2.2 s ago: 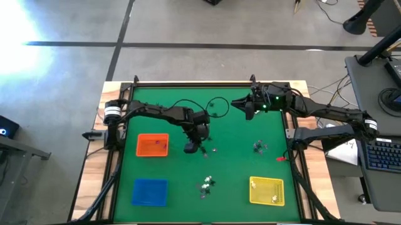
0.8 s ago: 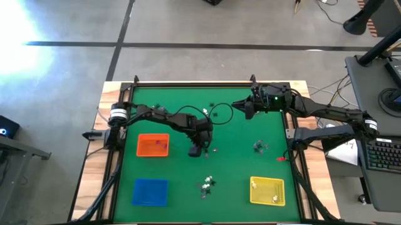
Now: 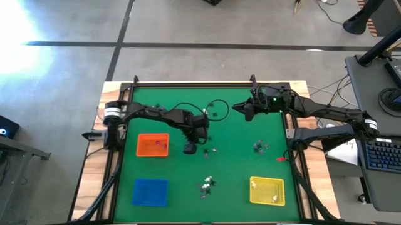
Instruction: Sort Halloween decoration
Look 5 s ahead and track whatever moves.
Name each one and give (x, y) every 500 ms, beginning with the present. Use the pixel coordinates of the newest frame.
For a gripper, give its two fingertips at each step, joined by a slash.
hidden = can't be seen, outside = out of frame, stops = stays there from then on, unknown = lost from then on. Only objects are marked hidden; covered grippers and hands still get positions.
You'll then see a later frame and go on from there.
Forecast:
robot's left gripper: (198, 143)/(198, 143) (186, 146)/(186, 146) (168, 160)/(168, 160) (154, 176)/(154, 176) (151, 189)/(151, 189) (150, 190)/(150, 190) (147, 189)/(147, 191) (147, 181)/(147, 184) (150, 161)/(150, 165) (153, 146)/(154, 150) (151, 125)/(154, 128)
robot's right gripper: (232, 108)/(233, 106) (232, 108)/(233, 106) (232, 108)/(233, 106) (232, 107)/(233, 106) (232, 107)/(233, 106) (231, 113)/(232, 111) (231, 113)/(232, 111) (231, 114)/(232, 112) (231, 113)/(232, 112) (232, 107)/(233, 104) (232, 98)/(235, 96)

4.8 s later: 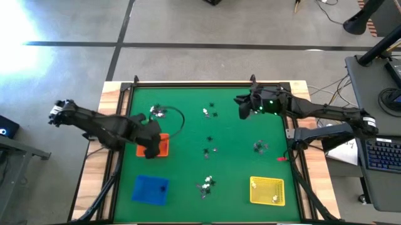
robot's left gripper: (154, 133)/(155, 137) (150, 121)/(153, 124) (150, 121)/(153, 124) (150, 122)/(152, 125) (147, 122)/(150, 125) (148, 122)/(150, 125) (148, 122)/(150, 125) (147, 122)/(149, 125) stops
robot's right gripper: (233, 99)/(235, 97) (232, 101)/(235, 100) (234, 102)/(237, 101) (240, 102)/(244, 100) (243, 109)/(247, 107) (244, 110)/(248, 109) (244, 108)/(247, 108) (246, 107)/(247, 107) (244, 108)/(244, 108) (239, 122)/(239, 122) (245, 149)/(245, 149)

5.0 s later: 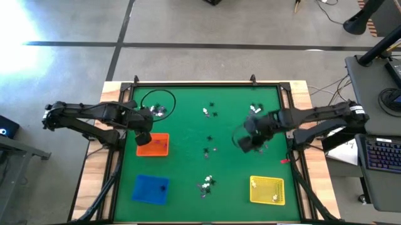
robot's left gripper: (145, 121)/(146, 125) (143, 120)/(144, 124) (142, 120)/(143, 123) (142, 120)/(143, 123) (142, 120)/(143, 123) (142, 118)/(144, 122) (141, 106)/(144, 109) (149, 101)/(152, 103) (154, 107)/(157, 108) stops
robot's right gripper: (245, 149)/(245, 149) (263, 182)/(263, 182) (262, 188)/(262, 188) (260, 189)/(260, 189) (258, 190)/(262, 188) (239, 162)/(242, 160) (235, 128)/(238, 126) (235, 118)/(238, 116) stops

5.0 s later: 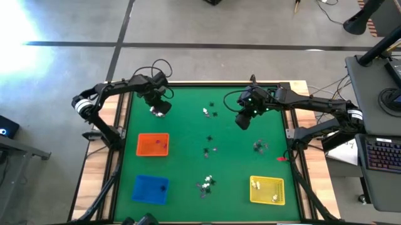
robot's left gripper: (157, 107)/(160, 108) (158, 108)/(160, 109) (158, 108)/(160, 109) (158, 107)/(160, 108) (158, 108)/(160, 110) (158, 110)/(160, 111) (160, 109)/(161, 110) (160, 110)/(160, 110) (160, 108)/(160, 108) (159, 112)/(159, 112) (157, 125)/(157, 125)

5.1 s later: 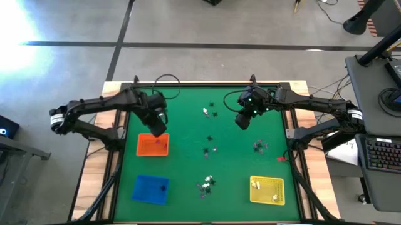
robot's left gripper: (157, 127)/(157, 127) (159, 136)/(159, 136) (157, 140)/(157, 140) (158, 141)/(158, 142) (157, 141)/(159, 143) (153, 130)/(154, 133) (150, 126)/(151, 129) stops
robot's right gripper: (236, 116)/(238, 113) (236, 116)/(238, 113) (236, 116)/(238, 113) (236, 116)/(238, 113) (236, 116)/(238, 113) (234, 118)/(236, 116) (225, 132)/(227, 130) (215, 164)/(216, 160) (210, 173)/(209, 169) (207, 177)/(206, 172) (210, 178)/(208, 174)

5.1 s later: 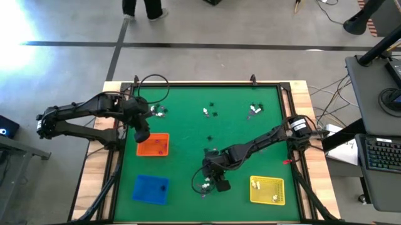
robot's left gripper: (148, 126)/(150, 129) (147, 129)/(149, 131) (147, 129)/(148, 132) (147, 131)/(148, 134) (148, 131)/(150, 133) (150, 130)/(152, 133) (150, 130)/(152, 133) (151, 130)/(151, 133) (152, 129)/(153, 132) (164, 123)/(165, 126) (162, 117)/(163, 120)
robot's right gripper: (211, 180)/(209, 176) (210, 178)/(209, 175) (209, 176)/(209, 176) (210, 173)/(210, 173) (228, 173)/(228, 173) (248, 177)/(248, 177) (265, 191)/(265, 191) (268, 193)/(269, 192) (266, 189)/(271, 187) (259, 173)/(264, 172) (254, 160)/(259, 160)

